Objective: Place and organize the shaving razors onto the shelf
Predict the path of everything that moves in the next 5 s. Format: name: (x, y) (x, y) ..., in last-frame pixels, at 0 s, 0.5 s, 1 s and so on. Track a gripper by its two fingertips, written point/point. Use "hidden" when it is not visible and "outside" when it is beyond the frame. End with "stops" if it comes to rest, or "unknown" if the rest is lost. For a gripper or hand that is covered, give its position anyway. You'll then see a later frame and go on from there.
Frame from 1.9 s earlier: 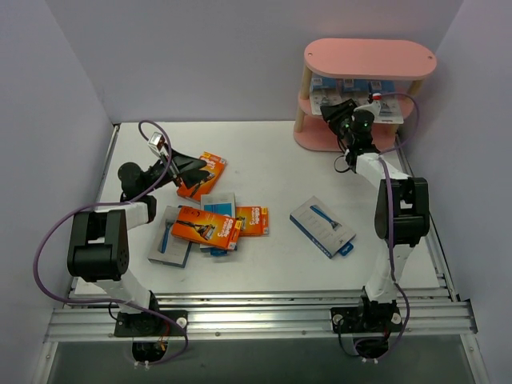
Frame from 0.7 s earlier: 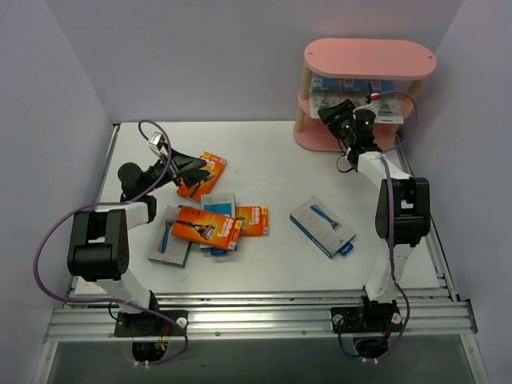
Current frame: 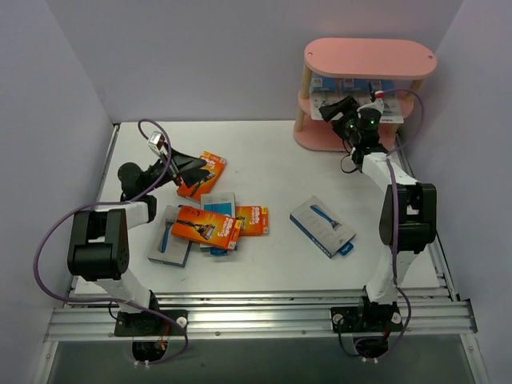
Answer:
orange razor box: (206, 227) (206, 227) (206, 227) (206, 227) (206, 227) (206, 227) (206, 227) (205, 228) (203, 229) (218, 208) (261, 184)
robot's left gripper: (209, 172)/(206, 161) (209, 173)/(207, 164) (206, 165)/(217, 162) (196, 178)/(219, 181) (187, 179)/(212, 181) stops
robot's right gripper: (322, 109)/(332, 119) (329, 123)/(342, 132) (334, 128)/(351, 136) (278, 187)/(295, 186) (258, 227)/(270, 226) (240, 235)/(247, 235) (233, 238)/(239, 239) (232, 236)/(234, 236) (231, 234)/(231, 234) (239, 215)/(239, 215) (279, 186)/(279, 186)

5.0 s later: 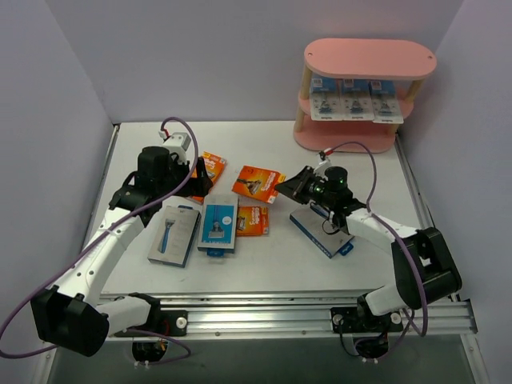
orange razor box: (258, 184) (304, 178) (323, 170) (337, 163) (355, 160) (358, 156) (363, 152) (367, 148) (365, 146) (367, 143) (371, 138)
robot's left gripper: (187, 180)/(212, 183) (189, 180)/(214, 183) (190, 182)/(215, 185) (191, 183)/(216, 186) (193, 185)/(217, 187) (196, 186)/(220, 188) (200, 188)/(223, 190) (202, 190)/(225, 191) (204, 192)/(226, 193) stops
robot's right gripper: (276, 187)/(276, 187) (321, 184)/(321, 184) (342, 175)/(342, 175) (357, 170)/(357, 170) (373, 173)/(373, 173) (379, 170)/(379, 170) (385, 161)/(385, 161) (390, 158)/(390, 158) (380, 164)/(380, 164) (383, 162)/(383, 162) (386, 154)/(386, 154)

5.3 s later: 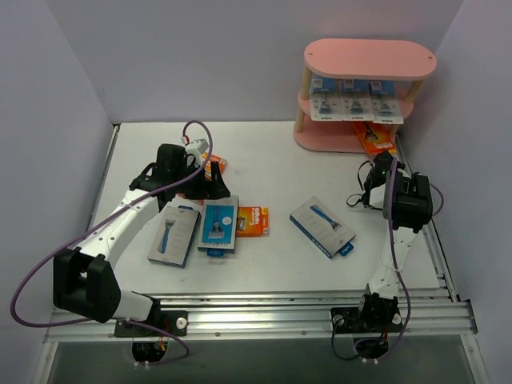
robot's left gripper: (209, 193)/(230, 193) (211, 194)/(231, 194) (212, 194)/(232, 194) (212, 194)/(232, 194) (212, 194)/(232, 194) (212, 194)/(233, 194) (212, 194)/(233, 194) (210, 192)/(232, 192) (204, 189)/(227, 190) (191, 181)/(216, 181) (180, 182)/(206, 180)
robot's right gripper: (386, 150)/(386, 150) (384, 150)/(384, 150) (385, 150)/(385, 150) (385, 150)/(385, 150) (385, 145)/(385, 148) (384, 140)/(382, 151) (383, 142)/(379, 157) (378, 152)/(375, 170) (351, 155)/(358, 174) (318, 160)/(339, 172) (294, 162)/(312, 166)

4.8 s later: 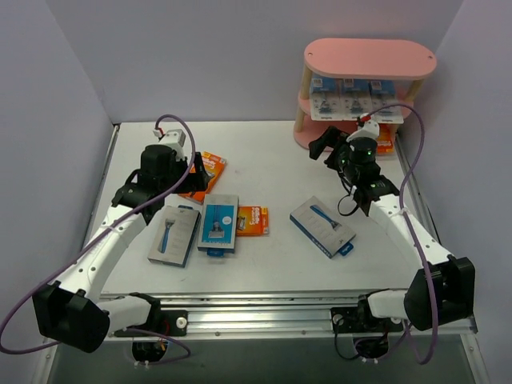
orange razor box: (239, 221) (239, 221) (239, 221) (238, 221) (238, 221) (248, 212) (261, 210) stops
blue and grey razor box: (218, 225) (218, 225) (218, 225) (217, 225) (217, 225) (228, 221) (237, 220) stops
robot's left gripper: (183, 179)/(209, 178) (183, 189)/(209, 187) (185, 189)/(211, 188) (185, 189)/(211, 188) (186, 189)/(212, 189) (187, 189)/(213, 189) stops
robot's right gripper: (310, 144)/(334, 153) (271, 206)/(279, 207) (259, 222)/(270, 223) (255, 222)/(261, 223) (255, 224)/(256, 224) (269, 205)/(270, 206) (291, 187)/(291, 187) (285, 197)/(306, 203) (285, 200)/(297, 203) (282, 196)/(290, 198) (276, 206)/(282, 207)

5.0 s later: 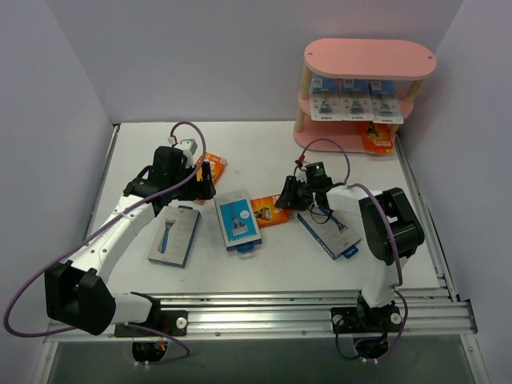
orange razor box: (263, 211) (259, 211) (271, 194) (293, 184) (309, 192) (319, 196) (315, 202) (311, 201) stops
robot's right gripper: (276, 206)/(282, 207) (276, 206)/(277, 206) (283, 181)/(284, 181) (310, 169)/(310, 169) (331, 185)/(331, 185) (340, 194)/(340, 194) (337, 207)/(338, 208) (332, 218)/(332, 219) (324, 222)/(328, 228) (323, 216)/(327, 222) (321, 214)/(323, 217)

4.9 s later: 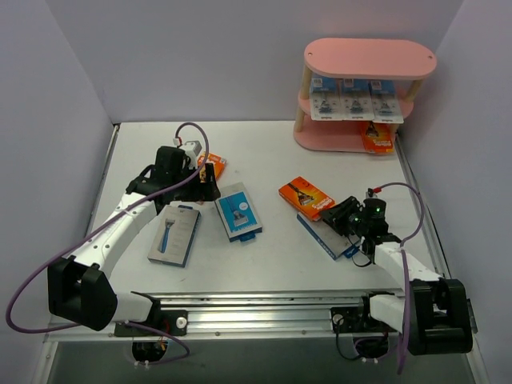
orange razor box: (308, 199) (307, 199) (305, 196) (315, 179) (323, 166) (333, 158) (338, 154) (342, 152) (345, 149) (346, 146) (343, 141)
robot's left gripper: (196, 195)/(220, 194) (196, 195)/(221, 195) (196, 195)/(221, 195) (197, 195)/(221, 195) (198, 196)/(222, 196) (199, 197)/(223, 196) (200, 197)/(224, 197) (201, 197)/(225, 197) (203, 198)/(226, 198) stops
robot's right gripper: (321, 213)/(323, 217) (319, 215)/(321, 217) (319, 213)/(319, 213) (326, 192)/(326, 192) (337, 178)/(337, 178) (345, 172)/(345, 172) (345, 171)/(345, 171) (351, 166)/(351, 166) (357, 162)/(357, 162) (350, 164)/(350, 164) (347, 157)/(347, 157)

